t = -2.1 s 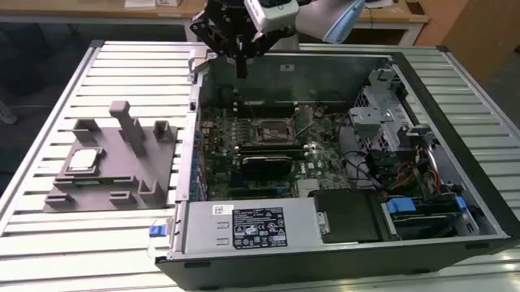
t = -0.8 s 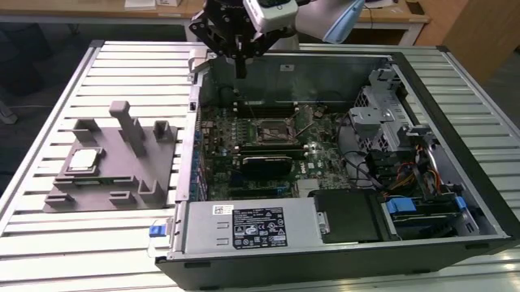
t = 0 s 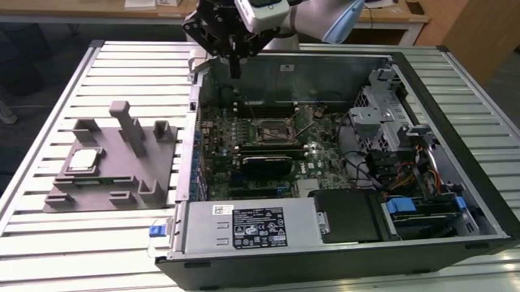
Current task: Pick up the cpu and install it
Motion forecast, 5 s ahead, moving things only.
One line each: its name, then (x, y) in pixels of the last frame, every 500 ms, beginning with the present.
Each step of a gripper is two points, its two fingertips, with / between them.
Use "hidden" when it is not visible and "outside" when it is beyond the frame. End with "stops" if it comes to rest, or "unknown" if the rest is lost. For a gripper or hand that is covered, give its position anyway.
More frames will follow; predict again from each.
gripper: (237, 75)/(236, 75) (230, 75)/(230, 75) (222, 75)/(221, 75) (212, 75)/(212, 75) (204, 75)/(204, 75) (195, 75)/(195, 75) (186, 75)/(185, 75) (176, 75)/(176, 75) (167, 75)/(166, 75) (157, 75)/(157, 75) (147, 75)/(147, 75)

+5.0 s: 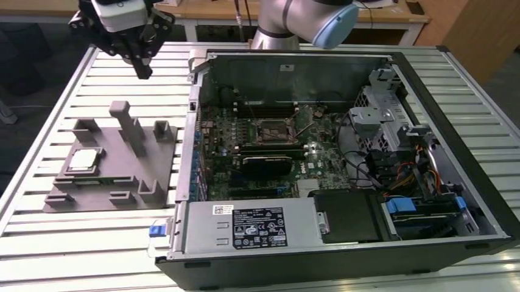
gripper: (147, 75)/(147, 75) (137, 75)/(136, 75) (127, 75)/(127, 75) (117, 76)/(117, 76) (108, 76)/(108, 76) (98, 78)/(98, 78) (92, 81)/(91, 81) (87, 86)/(87, 86) (84, 90)/(84, 90) (82, 94)/(82, 94) (80, 98)/(80, 98)

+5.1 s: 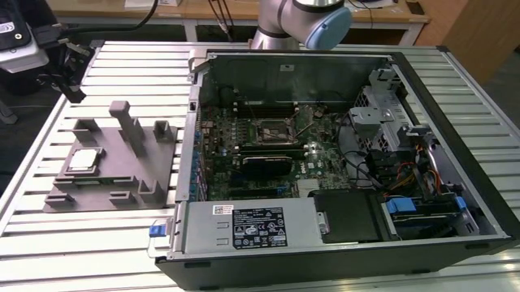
gripper: (80, 98)/(79, 98) (81, 102)/(80, 102) (82, 106)/(81, 105) (82, 106)/(82, 106) (82, 107)/(81, 107) (81, 108)/(81, 108) (81, 109)/(81, 109) (81, 111)/(80, 111) (80, 113)/(80, 113) stops

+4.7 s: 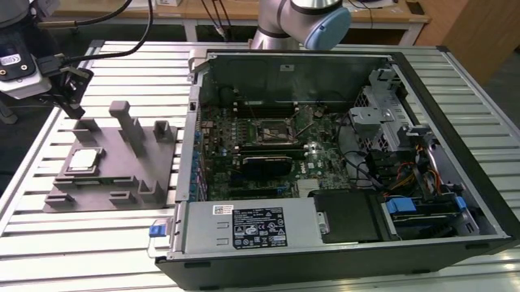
gripper: (80, 115)/(79, 115) (79, 117)/(79, 117) (79, 119)/(79, 119) (79, 121)/(78, 121) (77, 124)/(77, 124) (76, 126)/(76, 126) (75, 128)/(74, 128) (74, 131)/(74, 131) (73, 132)/(73, 132) (74, 135)/(74, 135) (75, 137)/(74, 137)

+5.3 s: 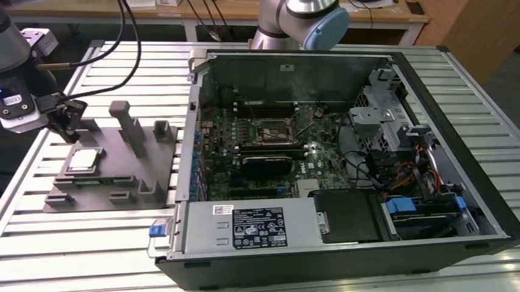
gripper: (75, 139)/(75, 139) (76, 142)/(76, 142) (77, 144)/(76, 144) (78, 147)/(78, 147) (80, 150)/(80, 150) (83, 153)/(82, 153) (84, 154)/(83, 154) (84, 156)/(84, 156) (84, 156)/(84, 156) (86, 156)/(82, 156) (90, 156)/(78, 156)

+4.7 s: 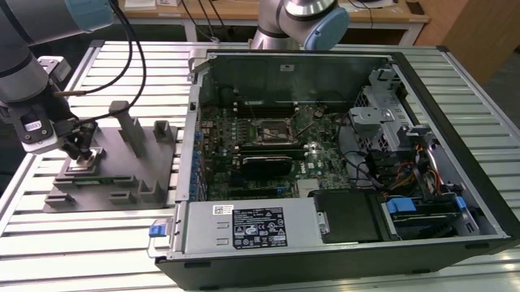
gripper: (87, 156)/(81, 156) (92, 156)/(76, 155) (95, 155)/(71, 155) (96, 155)/(71, 155) (96, 156)/(71, 156) (96, 156)/(71, 156) (96, 157)/(72, 157) stops

